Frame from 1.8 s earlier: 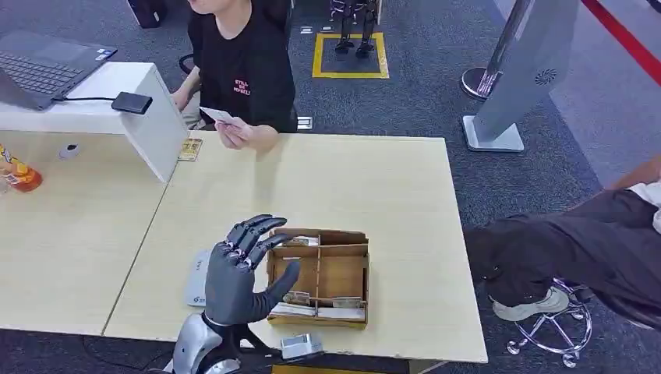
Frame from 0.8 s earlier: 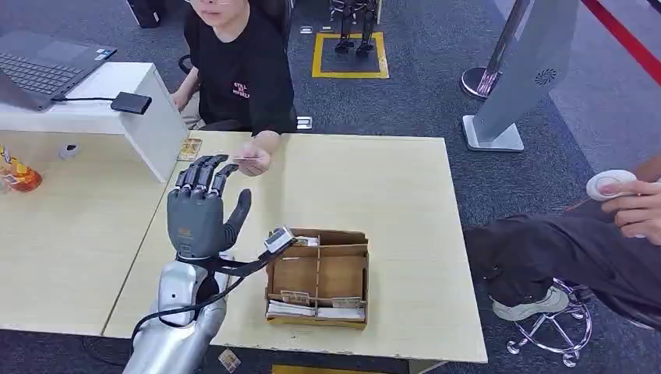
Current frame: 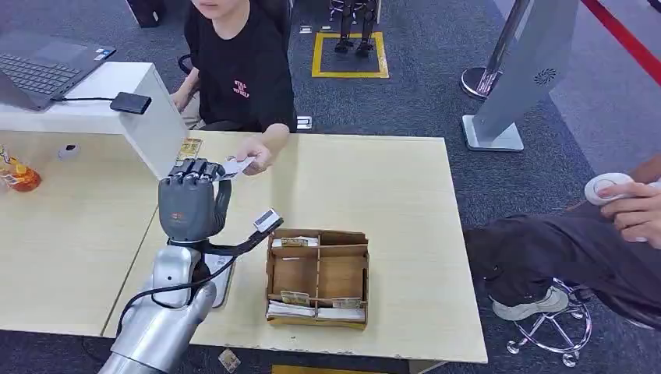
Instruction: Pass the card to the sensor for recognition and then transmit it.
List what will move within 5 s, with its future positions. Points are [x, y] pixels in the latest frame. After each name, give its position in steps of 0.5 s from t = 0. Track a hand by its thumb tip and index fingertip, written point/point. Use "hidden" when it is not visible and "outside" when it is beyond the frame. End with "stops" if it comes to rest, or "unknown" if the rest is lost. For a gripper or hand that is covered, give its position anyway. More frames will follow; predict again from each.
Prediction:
white card: [236, 168] [241, 177] [249, 189] [247, 206] [241, 218] [241, 234] [233, 243] [223, 242] [221, 249] [218, 253] [206, 242]
gray robot hand: [226, 179]/[223, 170] [235, 187]/[231, 179] [244, 200]/[240, 192] [241, 219]/[237, 210] [234, 232]/[231, 223] [234, 247]/[233, 237] [228, 255]/[229, 243] [219, 254]/[221, 242] [219, 257]/[223, 246] [217, 259]/[222, 249] [201, 250]/[207, 239]
human hand of person in black shirt on the right: [239, 157]/[242, 167] [235, 135]/[235, 147] [224, 100]/[222, 110] [214, 39]/[215, 38] [218, 17]/[226, 10] [214, 22]/[226, 14] [206, 25]/[225, 16] [198, 27]/[225, 17] stops
human hand of person in white shirt: [624, 182]/[598, 193] outside outside outside [659, 236]/[639, 246] [659, 249]/[638, 261] [657, 260]/[635, 273] [656, 261]/[632, 275] [656, 262]/[634, 275] [659, 261]/[638, 275] outside

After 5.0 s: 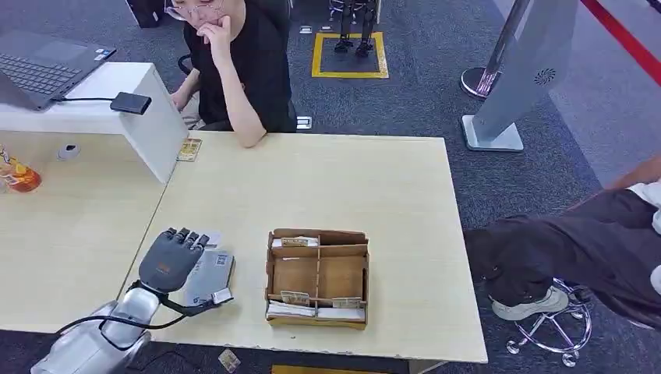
white card: [206, 242] [193, 254] [185, 264] [190, 269] [193, 270] [194, 272] [196, 272] stops
gray robot hand: [201, 250]/[207, 239] [187, 261]/[192, 250] [176, 273]/[180, 262] [187, 277]/[189, 265] [188, 278]/[189, 266] [186, 279]/[187, 266] [186, 279]/[188, 267] [185, 281]/[188, 269] [182, 281]/[187, 269] stops

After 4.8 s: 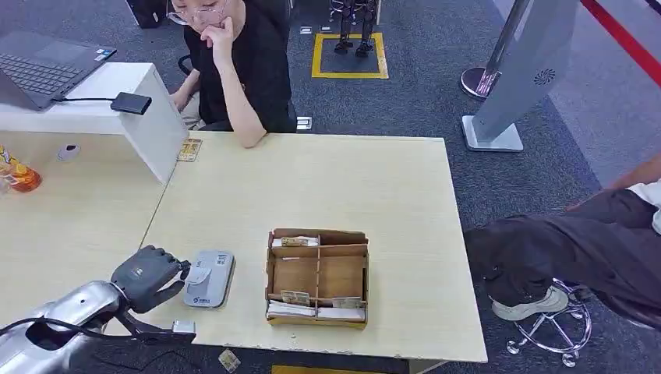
white card: [195, 275] [197, 279] [199, 283] [199, 284] [208, 275] [238, 244] [263, 196] [264, 143] [263, 123] [260, 126] [257, 114]
gray robot hand: [182, 284]/[187, 272] [184, 290]/[190, 278] [187, 297]/[192, 284] [187, 297]/[192, 284] [197, 285]/[201, 274] [232, 251]/[233, 241] [261, 205]/[260, 196] [271, 156]/[268, 147] [271, 142]/[267, 125] [265, 152]/[261, 122] [264, 161]/[253, 117]
human hand of person in black shirt on the right: [201, 36]/[228, 19] [202, 37]/[229, 19] [202, 37]/[229, 19] [202, 37]/[229, 19] [203, 37]/[229, 19] [203, 36]/[228, 19] [216, 50]/[232, 40] [252, 87]/[249, 93] [263, 108]/[255, 120] [258, 118]/[252, 128] [252, 116]/[254, 122]
human hand of person in white shirt: outside outside outside outside outside outside outside [589, 127]/[561, 139] [591, 134]/[562, 144] [594, 146]/[563, 153] [596, 156]/[564, 159]

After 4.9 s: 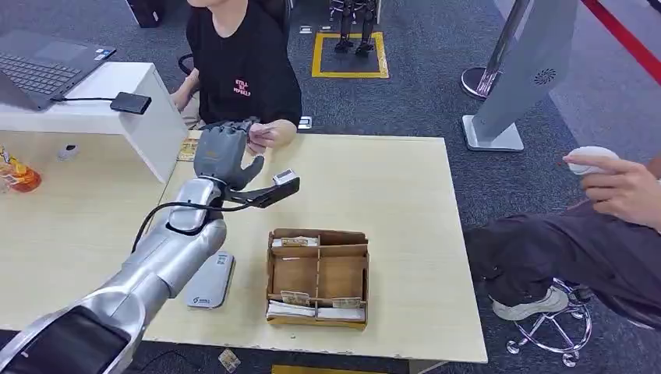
white card: [258, 128] [252, 59] [174, 87] [189, 145] stops
gray robot hand: [260, 159]/[255, 120] [279, 167]/[244, 106] [195, 176]/[234, 138] [200, 245]/[249, 201] [276, 313]/[280, 264] [275, 314]/[290, 269] [274, 315]/[300, 275] [275, 313]/[310, 278] [281, 306]/[321, 274] [283, 314]/[327, 282] [283, 316]/[324, 283]
human hand of person in black shirt on the right: [253, 127]/[250, 134] [248, 72]/[270, 74] [186, 75]/[181, 81] [188, 132]/[185, 144] [185, 150]/[180, 158] [185, 148]/[180, 159] stops
human hand of person in black shirt on the left: [182, 102]/[174, 107] [182, 102]/[174, 107] [183, 103]/[175, 108] [182, 102]/[174, 107] [182, 102]/[174, 107] [182, 102]/[174, 107] [182, 102]/[174, 107] [182, 102]/[174, 107] [192, 97]/[183, 106] [228, 87]/[227, 106] [222, 93]/[218, 111]

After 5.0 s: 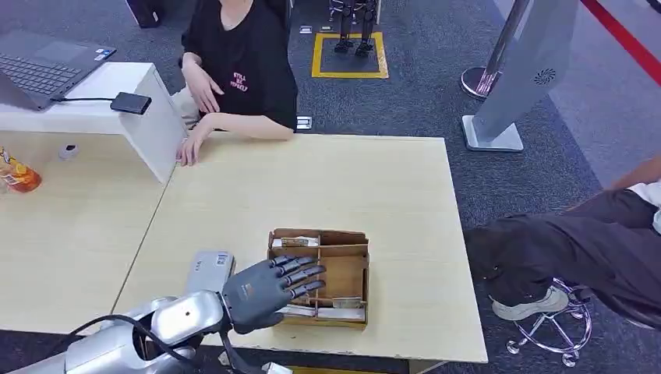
gray robot hand: [283, 316]/[324, 283] [286, 328]/[326, 293] [288, 325]/[325, 293] [287, 322]/[323, 290] [285, 317]/[322, 285] [282, 313]/[319, 281] [277, 308]/[306, 281] [277, 302]/[294, 288] [281, 295]/[289, 288] [291, 281]/[291, 278] [287, 275]/[287, 266]
human hand of person in black shirt on the right: [184, 145]/[179, 160] [153, 83]/[146, 76] [153, 48]/[149, 58] [156, 67]/[154, 70] stops
human hand of person in black shirt on the left: [222, 93]/[218, 111] [195, 114]/[192, 125] stops

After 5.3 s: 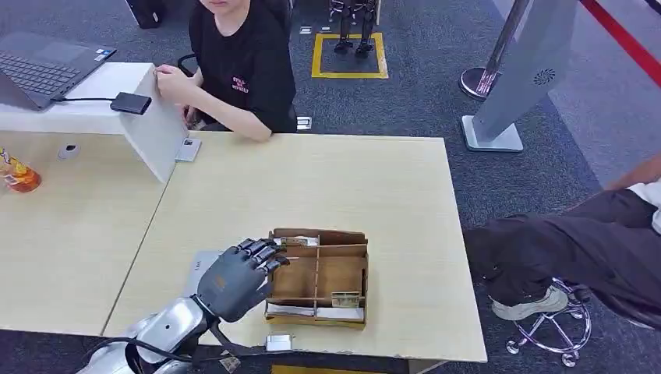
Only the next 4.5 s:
gray robot hand: [272, 287]/[287, 260] [268, 288]/[289, 256] [260, 289]/[287, 255] [249, 295]/[278, 263] [239, 316]/[271, 280] [234, 350]/[265, 308] [241, 370]/[266, 326] [258, 369]/[272, 322] [273, 366]/[282, 315] [277, 357]/[287, 320]
human hand of person in black shirt on the right: [159, 68]/[156, 71] [174, 92]/[172, 98] [198, 88]/[196, 95] [252, 74]/[250, 81] [298, 98]/[298, 107] [295, 97]/[295, 105] [293, 96]/[293, 105] [276, 79]/[276, 87] [241, 33]/[241, 40] [238, 24]/[239, 25]

